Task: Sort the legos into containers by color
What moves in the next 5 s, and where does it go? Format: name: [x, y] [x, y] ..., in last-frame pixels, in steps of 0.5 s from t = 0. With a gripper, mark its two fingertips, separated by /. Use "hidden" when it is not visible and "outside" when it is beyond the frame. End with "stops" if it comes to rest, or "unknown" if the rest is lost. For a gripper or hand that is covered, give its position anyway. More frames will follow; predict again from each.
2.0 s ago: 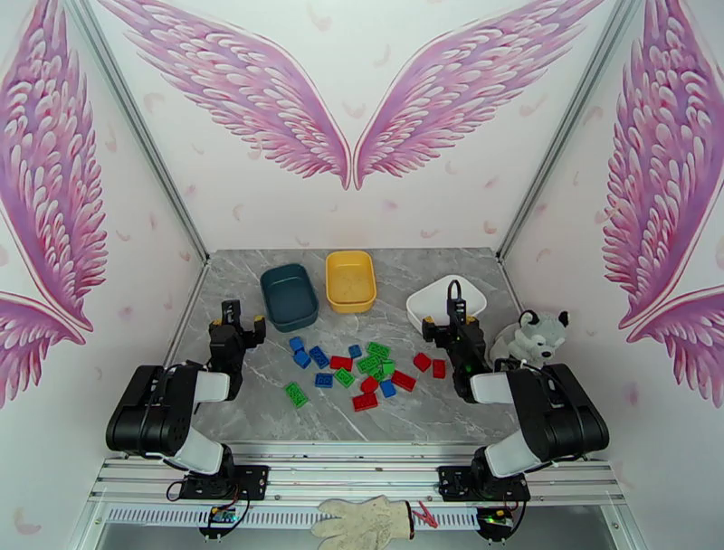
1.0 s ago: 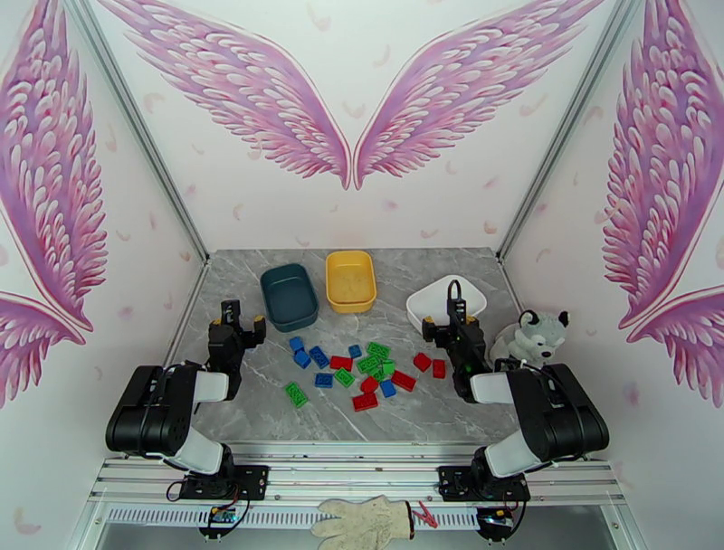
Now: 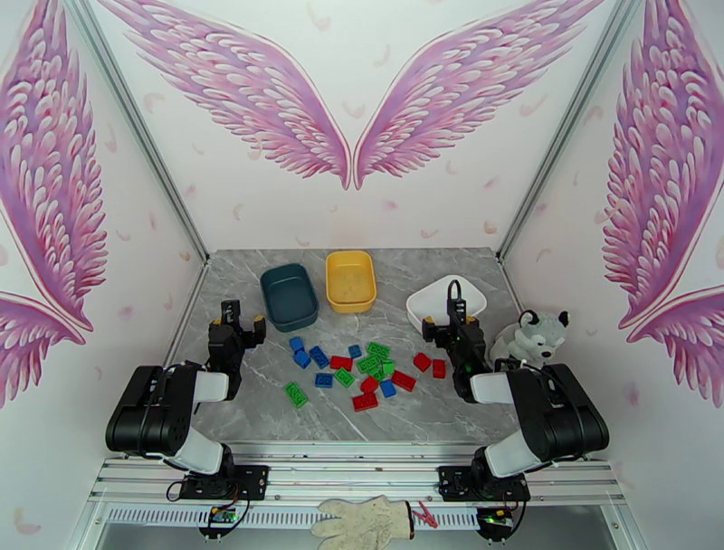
left gripper: [216, 323]/[259, 319] [202, 316]/[246, 309] [210, 316]/[252, 306] [252, 331]/[286, 319] [268, 333]/[298, 322] [266, 332]/[297, 321] [264, 332]/[296, 320] [270, 334]/[299, 323] [277, 337]/[304, 326] [302, 340]/[329, 337] [342, 352]/[366, 356]
right gripper: [428, 320]/[472, 320] [439, 310]/[483, 310] [437, 305]/[474, 307] [398, 334]/[427, 338] [364, 370]/[391, 367] [352, 402]/[377, 396] [352, 413]/[375, 408] [353, 410]/[373, 406] [353, 408]/[372, 403] [391, 352]/[407, 350] [416, 311]/[433, 313]

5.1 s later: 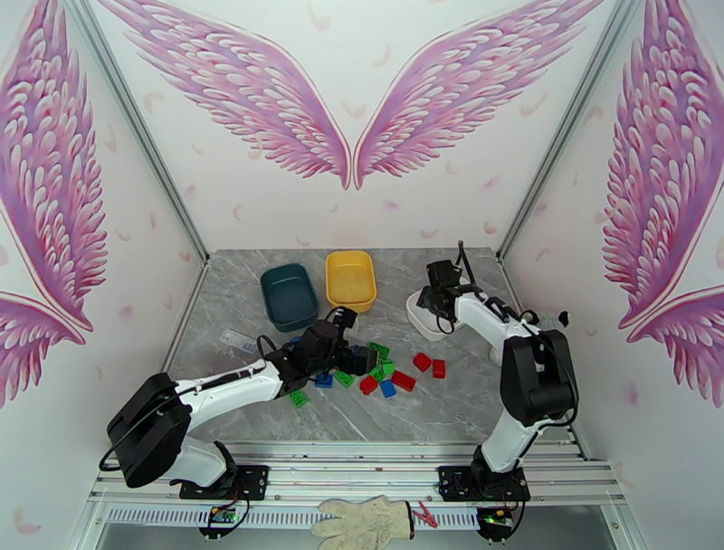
left gripper: [351, 354]/[373, 360] [334, 348]/[358, 349] [308, 339]/[333, 335] [295, 334]/[321, 327] [295, 334]/[321, 326] [295, 334]/[321, 326] [295, 334]/[321, 326] [295, 334]/[321, 326] [295, 334]/[321, 326] [303, 339]/[329, 334] [338, 351]/[361, 354]
right gripper: [421, 303]/[438, 306] [406, 309]/[429, 312] [374, 358]/[399, 357] [350, 402]/[374, 397] [349, 404]/[372, 399] [350, 398]/[373, 392] [346, 393]/[369, 387] [350, 391]/[370, 386] [355, 391]/[370, 386] [363, 382]/[375, 379] [400, 342]/[412, 342]

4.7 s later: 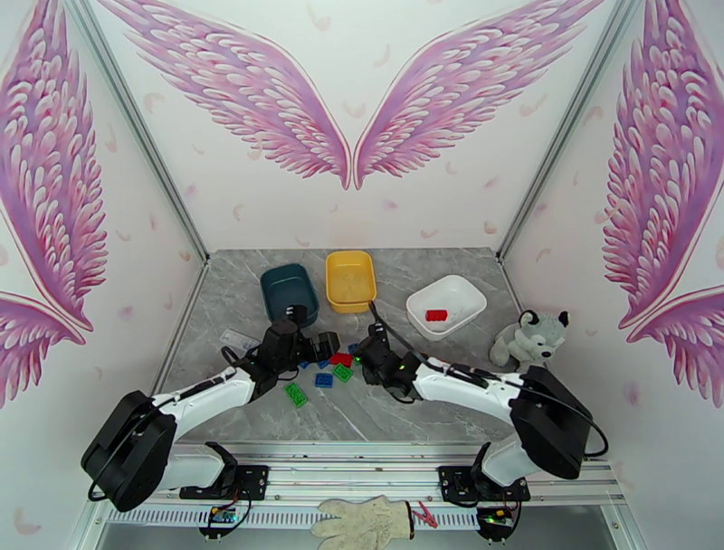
long red lego brick: hidden [405, 378] [405, 378] [405, 378] [405, 378] [405, 378] hidden hidden [416, 364] hidden hidden
small blue lego brick: hidden [391, 381] [391, 381] [391, 381] [391, 381] [391, 381] [384, 375] stops
left gripper: [311, 344]/[336, 342] [355, 355]/[378, 362] [355, 355]/[379, 363] [344, 351]/[368, 355] [319, 340]/[345, 338] [318, 340]/[343, 338] [320, 342]/[345, 339] [329, 346]/[353, 346] [340, 351]/[364, 354] [360, 360]/[382, 368] [376, 368]/[397, 378]
right gripper: [366, 373]/[379, 371] [423, 320]/[434, 323] [418, 311]/[437, 316] [411, 329]/[434, 333] [403, 377]/[427, 378] [397, 390]/[420, 387] [391, 381]/[410, 379] [394, 370]/[412, 370] [401, 360]/[417, 361] [414, 328]/[430, 332] [424, 300]/[442, 308]

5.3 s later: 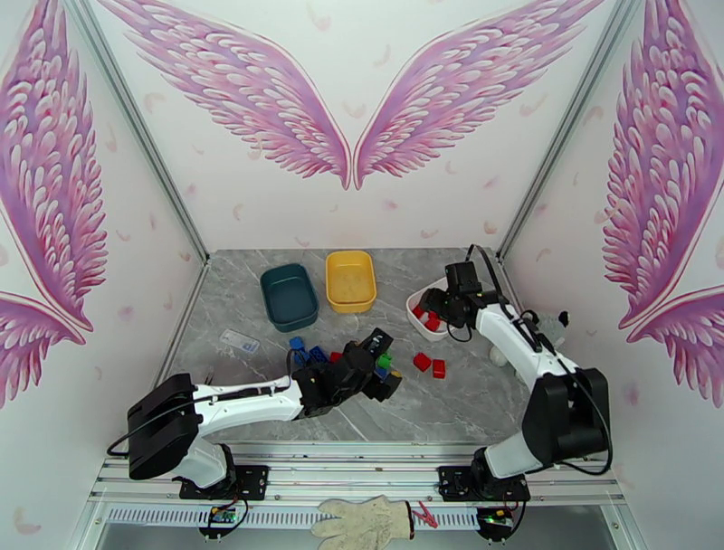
small red lego brick: [422, 361] hidden hidden hidden hidden hidden hidden [422, 302] stops
left gripper: [376, 369]/[397, 379] [368, 362]/[390, 372] [361, 356]/[383, 364] [356, 352]/[379, 360] [356, 352]/[379, 360] [359, 354]/[381, 363] [363, 359]/[386, 368] [367, 363]/[390, 373] [369, 363]/[391, 372] stops
right gripper: [423, 300]/[443, 309] [415, 325]/[436, 332] [407, 350]/[430, 354] [401, 363]/[423, 366] [400, 359]/[417, 363] [404, 347]/[421, 351] [413, 329]/[431, 334] [421, 311]/[441, 318] [426, 321]/[446, 329] [428, 352]/[450, 359] [429, 358]/[449, 364]

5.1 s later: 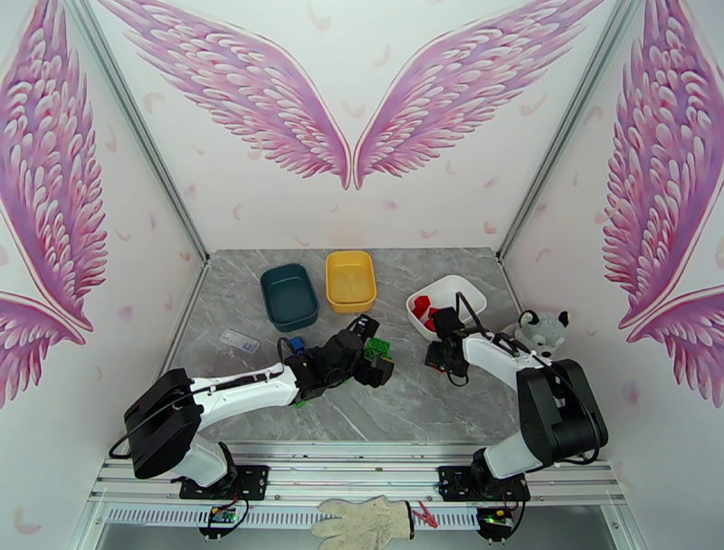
small red lego brick: [441, 362] hidden hidden hidden [448, 324] stops
left gripper: [369, 359]/[391, 367] [369, 359]/[391, 367] [367, 359]/[390, 367] [358, 356]/[381, 362] [345, 349]/[368, 354] [337, 350]/[359, 354] [336, 352]/[358, 355] [334, 353]/[353, 359] stops
right gripper: [429, 358]/[449, 364] [430, 359]/[444, 363] [420, 358]/[433, 361] [426, 324]/[439, 327] [427, 305]/[446, 311] [392, 326]/[416, 329] [391, 343]/[416, 346] [393, 346]/[417, 349] [387, 348]/[412, 349] stops

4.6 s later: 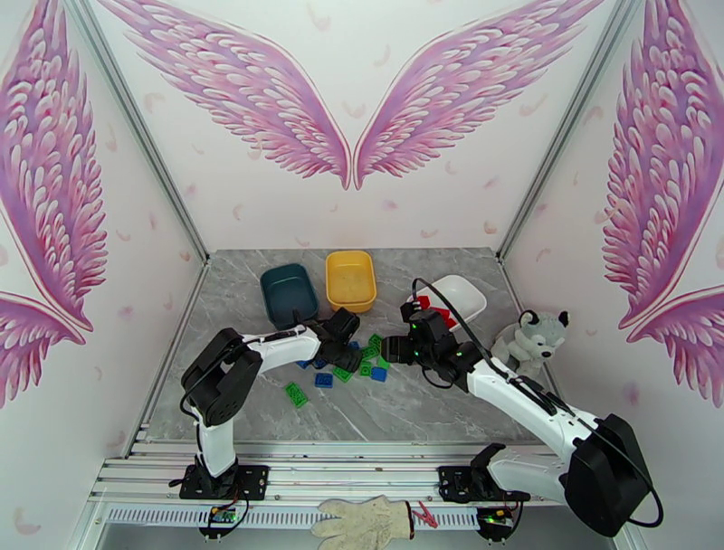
left gripper: [338, 354]/[355, 364] [338, 354]/[352, 364] [342, 347]/[354, 354] [377, 320]/[388, 324] [398, 303]/[411, 306] [394, 300]/[413, 301] [391, 297]/[415, 297] [332, 339]/[355, 341] [302, 341]/[324, 344] [292, 337]/[313, 341] [289, 341]/[310, 344]
right gripper: [385, 349]/[409, 350] [385, 349]/[409, 350] [390, 347]/[415, 348] [406, 340]/[430, 345] [417, 338]/[441, 345] [422, 340]/[445, 348] [427, 342]/[450, 351] [383, 350]/[409, 352] [359, 353]/[388, 352] [352, 354]/[380, 353] [352, 355]/[379, 354]

